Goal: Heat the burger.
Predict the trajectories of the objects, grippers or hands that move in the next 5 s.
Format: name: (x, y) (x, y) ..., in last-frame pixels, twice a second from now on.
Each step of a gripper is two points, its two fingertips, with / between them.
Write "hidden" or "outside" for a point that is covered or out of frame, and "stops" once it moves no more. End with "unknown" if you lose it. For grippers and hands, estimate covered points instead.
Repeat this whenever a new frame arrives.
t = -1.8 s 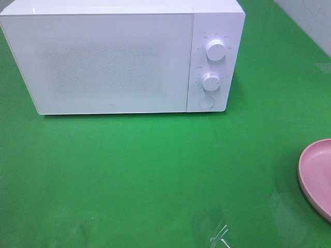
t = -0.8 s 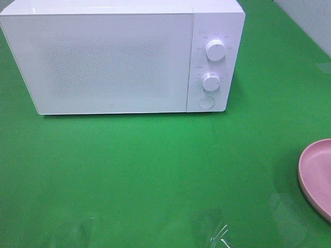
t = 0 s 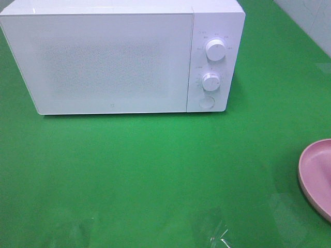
black robot gripper: outside outside outside (310, 105)/(315, 105) (284, 113)/(289, 113) (260, 118)/(265, 118) (246, 119)/(251, 120) (246, 120)/(249, 123) (246, 123)/(248, 127) (242, 119)/(243, 123) (231, 111)/(232, 115)

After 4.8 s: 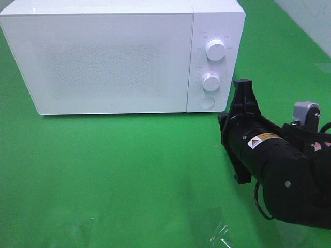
white microwave door: (104, 64) (104, 64) (104, 64) (104, 64) (104, 64) (104, 64) (101, 72) (97, 82) (68, 109) (47, 122) (32, 130)
black robot gripper: (237, 114)/(238, 117) (224, 108)/(225, 112) (218, 105)/(219, 108) (215, 102)/(216, 105) (212, 99)/(213, 102) (209, 100)/(210, 104) (208, 100)/(209, 104) (207, 101)/(208, 104) (209, 99)/(210, 102) (213, 102)/(214, 105) (218, 105)/(219, 108)

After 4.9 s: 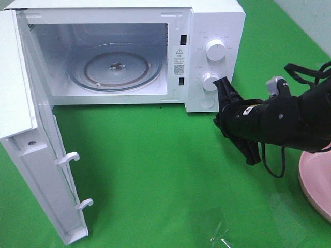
black robot gripper: (218, 106)/(219, 109) (221, 101)/(219, 104) (237, 120)/(233, 131) (287, 158)/(277, 174) (312, 183)/(297, 199) (312, 179)/(296, 192) (327, 162)/(311, 174) (323, 168)/(305, 179) (319, 173)/(299, 185) (315, 179)/(292, 190) (319, 179)/(306, 190)

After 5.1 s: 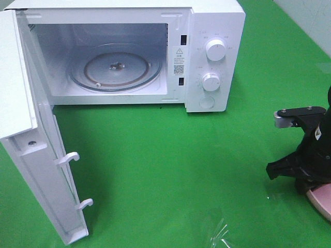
pink plate: (327, 178) (329, 175) (330, 170) (330, 162) (327, 148) (312, 150) (293, 152) (272, 151) (243, 154) (213, 159) (174, 162)
burger: hidden hidden hidden hidden hidden hidden (304, 128) (275, 118) (237, 116) (203, 120) (165, 123)
black robot gripper: (320, 179)/(309, 190) (322, 179)/(314, 190) (324, 178)/(318, 190) (323, 176)/(318, 187) (325, 173)/(320, 185) (321, 177)/(318, 191) (311, 182)/(310, 196) (294, 184)/(293, 198) (266, 187)/(266, 202) (241, 191)/(242, 206) (213, 194)/(216, 208)

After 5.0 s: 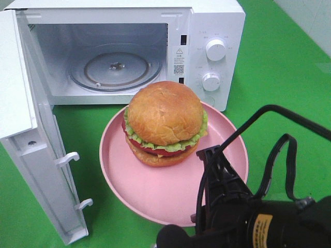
pink plate: (174, 162) (169, 138) (169, 135) (163, 133) (139, 130) (126, 121) (120, 105) (108, 94) (106, 84) (114, 74) (117, 71)
burger: (165, 123) (160, 103) (161, 101) (156, 100) (129, 103) (118, 97) (114, 82) (104, 71) (101, 62) (110, 53) (115, 51)
black robot gripper: (213, 194)/(216, 208) (206, 166)/(211, 179) (206, 159)/(211, 171) (200, 152)/(205, 164) (172, 145)/(178, 157) (156, 133)/(161, 144) (146, 116)/(151, 127) (131, 104)/(136, 116) (124, 94)/(128, 105) (126, 85)/(130, 95) (126, 82)/(129, 92)

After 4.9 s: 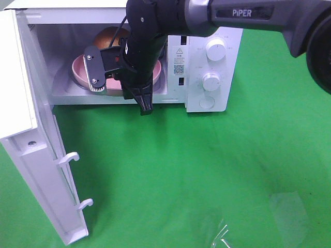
black robot gripper: (126, 83)/(129, 92) (129, 80)/(131, 90) (125, 78)/(127, 88) (128, 71)/(132, 93) (130, 65)/(136, 98) (134, 60)/(141, 104) (157, 68)/(161, 117) (199, 83)/(198, 138) (242, 99)/(235, 159) (277, 111)/(264, 176) outside

